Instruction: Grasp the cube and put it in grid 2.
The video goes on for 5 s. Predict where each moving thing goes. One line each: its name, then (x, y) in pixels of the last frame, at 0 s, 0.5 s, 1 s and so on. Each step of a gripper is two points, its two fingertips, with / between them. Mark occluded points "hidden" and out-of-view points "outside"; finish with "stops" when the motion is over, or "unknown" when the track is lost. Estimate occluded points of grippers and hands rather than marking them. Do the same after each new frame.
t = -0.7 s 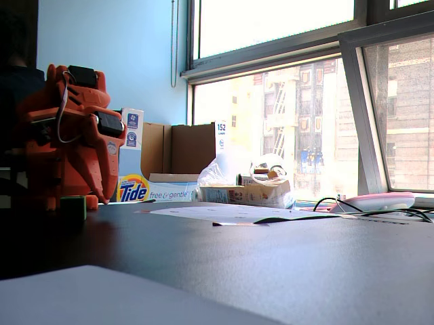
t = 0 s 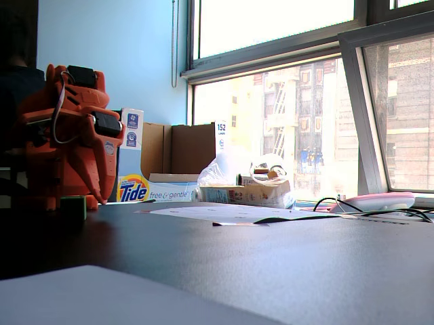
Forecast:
green cube: (73, 209) (73, 209) (73, 209) (73, 209) (73, 209) (73, 209) (73, 209) (73, 209) (73, 209) (74, 193) (140, 124)
orange gripper: (103, 203)/(106, 202) (103, 203)/(106, 202) (103, 203)/(106, 202) (94, 191)/(100, 186) (85, 179)/(95, 170) (76, 177)/(86, 166) (71, 203)/(79, 196) (68, 209)/(75, 206) (68, 213)/(71, 214) (68, 199)/(69, 200) (128, 131)/(141, 127)

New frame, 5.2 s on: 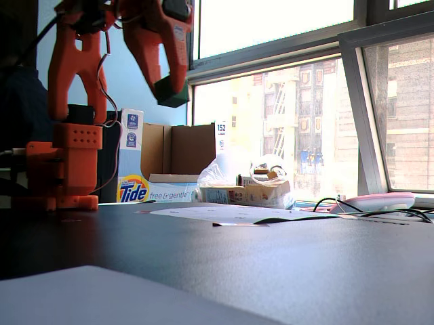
green cube: (172, 91) (240, 130) (265, 166) (263, 194) (264, 207) stops
orange gripper: (157, 99)/(177, 93) (228, 137)/(250, 133) (253, 172)/(276, 172) (252, 198)/(275, 200) (252, 212)/(275, 215) (254, 213)/(277, 216) (251, 211)/(286, 215) (247, 131)/(290, 118) (218, 103)/(255, 81) (172, 143)/(197, 127) (127, 184)/(139, 173)

